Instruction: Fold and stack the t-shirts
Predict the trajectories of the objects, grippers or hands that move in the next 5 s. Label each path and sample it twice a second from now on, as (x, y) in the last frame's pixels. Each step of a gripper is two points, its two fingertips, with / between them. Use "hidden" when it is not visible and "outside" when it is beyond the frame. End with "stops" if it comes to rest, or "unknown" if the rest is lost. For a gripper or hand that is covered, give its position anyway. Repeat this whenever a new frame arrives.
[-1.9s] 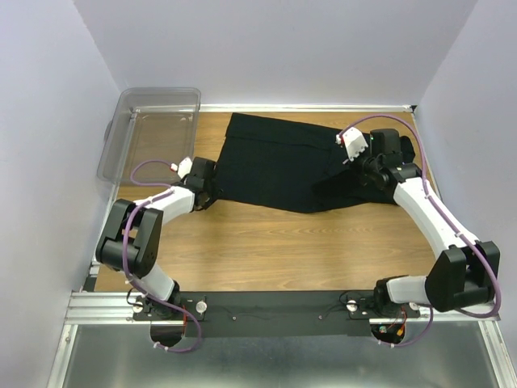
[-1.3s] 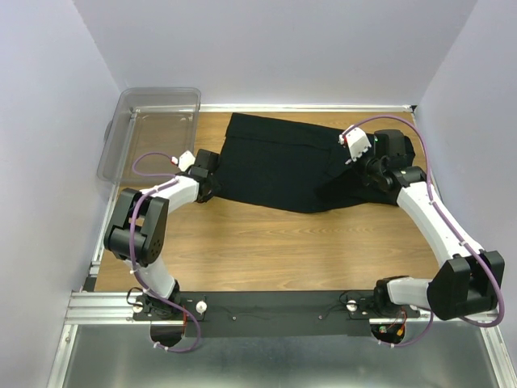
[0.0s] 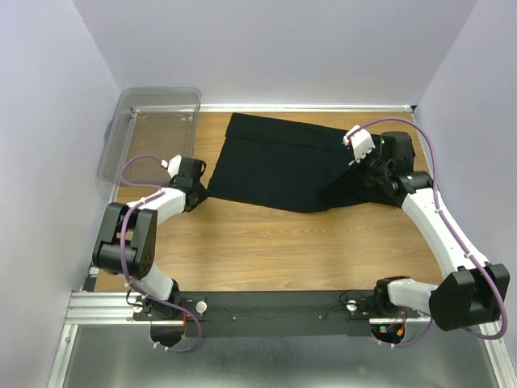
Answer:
black t-shirt: (307, 164) (307, 164) (307, 164) (309, 161) (310, 159) (311, 158) stops
robot's left gripper: (199, 198)/(204, 195) (205, 190)/(209, 188) (206, 184)/(206, 184) (208, 164)/(208, 164) (209, 162)/(209, 162) (209, 153)/(209, 153) (211, 151)/(211, 151) (213, 148)/(213, 148) (214, 147)/(214, 147) (215, 139)/(215, 139) (216, 136)/(216, 136)
robot's right gripper: (359, 168)/(359, 168) (360, 169)/(360, 169) (360, 169)/(360, 169) (364, 163)/(364, 163) (373, 147)/(373, 147) (373, 143)/(373, 143) (373, 139)/(373, 139) (374, 139)/(374, 139) (376, 138)/(376, 138) (386, 138)/(386, 138) (385, 139)/(385, 139)

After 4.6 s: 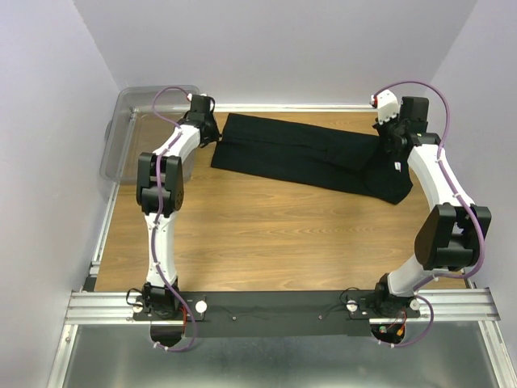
robot's left gripper: (215, 138)/(215, 138) (216, 136)/(216, 136) (214, 138)/(218, 137) (189, 106)/(204, 105) (178, 145)/(198, 147) stops
robot's right gripper: (386, 138)/(386, 138) (385, 138)/(385, 138) (384, 135)/(384, 135) (381, 135)/(381, 135) (381, 131)/(381, 131) (370, 124)/(386, 121) (347, 152)/(360, 150) (341, 161)/(355, 159) (348, 156)/(356, 153) (321, 138)/(337, 130) (379, 149)/(402, 147)

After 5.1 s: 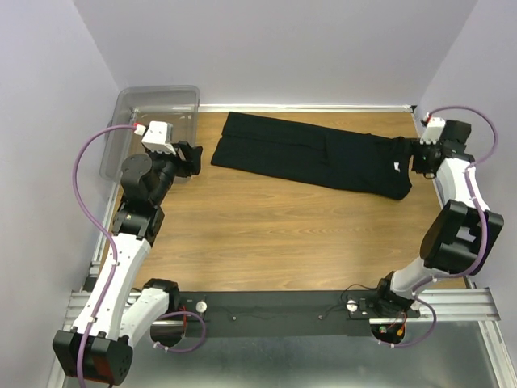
black t-shirt: (313, 154) (313, 154) (315, 155) (322, 158) (322, 158) (322, 158) (322, 158) (320, 159) (314, 160) (308, 162) (306, 163)
robot's left gripper: (181, 143)/(201, 146) (184, 143)/(204, 146) (184, 143)/(204, 146) (185, 144)/(205, 147) (185, 144)/(206, 147) (189, 144)/(209, 148) (234, 184)/(248, 184) (246, 185)/(257, 175) (249, 174)/(249, 174) (234, 177)/(234, 177) (233, 178)/(233, 178)
robot's right gripper: (398, 166)/(419, 166) (383, 193)/(395, 194) (398, 188)/(398, 188) (405, 199)/(412, 199) (402, 199)/(402, 199) (417, 193)/(419, 193) (399, 194)/(411, 194) (393, 193)/(404, 193) (390, 195)/(401, 194) (388, 202)/(399, 201) (383, 194)/(391, 194)

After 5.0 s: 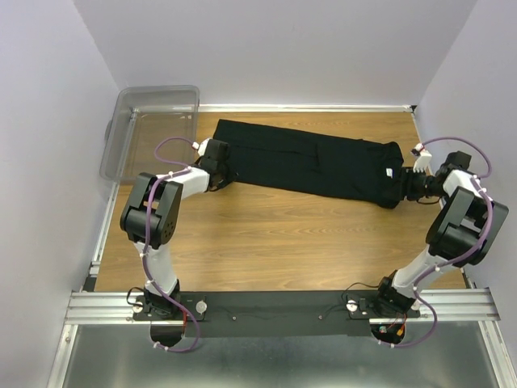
black t-shirt: (306, 163) (306, 163) (306, 163) (309, 162) (310, 164) (310, 164) (310, 164) (309, 164) (285, 204) (279, 213) (279, 213)
robot's left gripper: (233, 178)/(233, 178) (235, 178)/(235, 178) (236, 177)/(236, 177) (235, 175)/(235, 175) (236, 175)/(236, 175) (236, 156)/(245, 155) (164, 131)/(188, 131) (146, 155)/(173, 153) (178, 147)/(202, 151) (262, 130)/(277, 136) (291, 157)/(301, 164)
robot's right gripper: (383, 194)/(391, 194) (386, 191)/(394, 192) (386, 198)/(386, 198) (399, 190)/(399, 190) (400, 193)/(407, 193) (391, 184)/(402, 183) (255, 201)/(258, 186) (244, 178)/(244, 178) (248, 255)/(246, 244) (334, 181)/(350, 167) (356, 177)/(372, 174)

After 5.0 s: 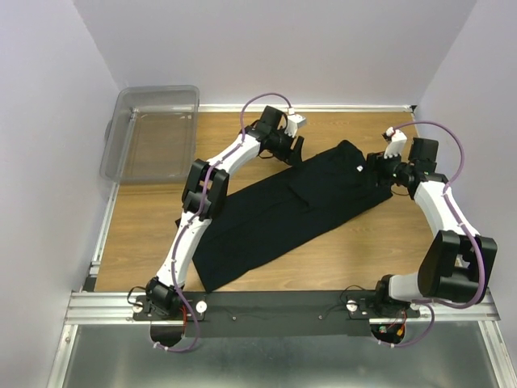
black t-shirt: (279, 213) (280, 213) (266, 193) (263, 189) (271, 188) (290, 185) (310, 182) (317, 180) (317, 180) (316, 181) (314, 184)
robot's left gripper: (291, 157)/(301, 164) (304, 172)/(304, 172) (272, 143)/(272, 143) (238, 116)/(260, 118) (165, 154)/(194, 158) (171, 165)/(198, 169) (216, 177)/(233, 179) (226, 218)/(241, 214) (223, 222)/(238, 217) (220, 193)/(240, 191) (253, 180)/(269, 183)
robot's right gripper: (356, 177)/(372, 174) (358, 178)/(374, 175) (359, 178)/(375, 176) (337, 183)/(349, 188) (324, 158)/(329, 163) (353, 159)/(353, 159) (369, 173)/(384, 173) (299, 244)/(298, 217) (281, 262)/(278, 235) (284, 261)/(282, 235) (333, 193)/(350, 174)

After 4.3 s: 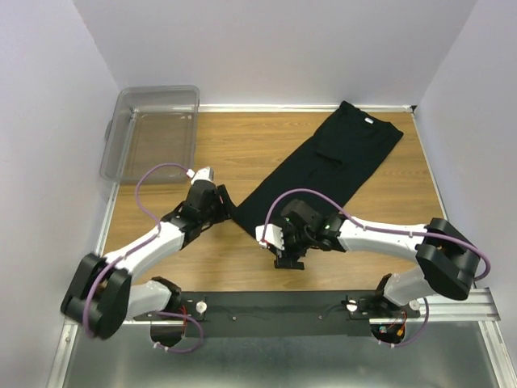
black t-shirt: (317, 180) (315, 183) (312, 186) (304, 200) (296, 213) (296, 213) (291, 220) (271, 207) (271, 207) (275, 204) (292, 191)
robot's left gripper: (221, 211)/(236, 208) (250, 171)/(267, 173) (258, 187)/(262, 187) (247, 235)/(247, 235) (254, 160)/(269, 160) (276, 145)/(285, 145) (272, 155)/(272, 155) (237, 144)/(242, 141) (202, 116)/(223, 114) (210, 178)/(228, 181) (221, 194)/(235, 201)
robot's right gripper: (283, 265)/(280, 239) (326, 194)/(341, 173) (330, 201)/(345, 184) (331, 199)/(348, 184) (346, 173)/(357, 176) (346, 175)/(353, 178) (349, 174)/(356, 178) (347, 175)/(353, 179) (305, 168)/(313, 171) (306, 165)/(306, 165) (323, 146)/(330, 149)

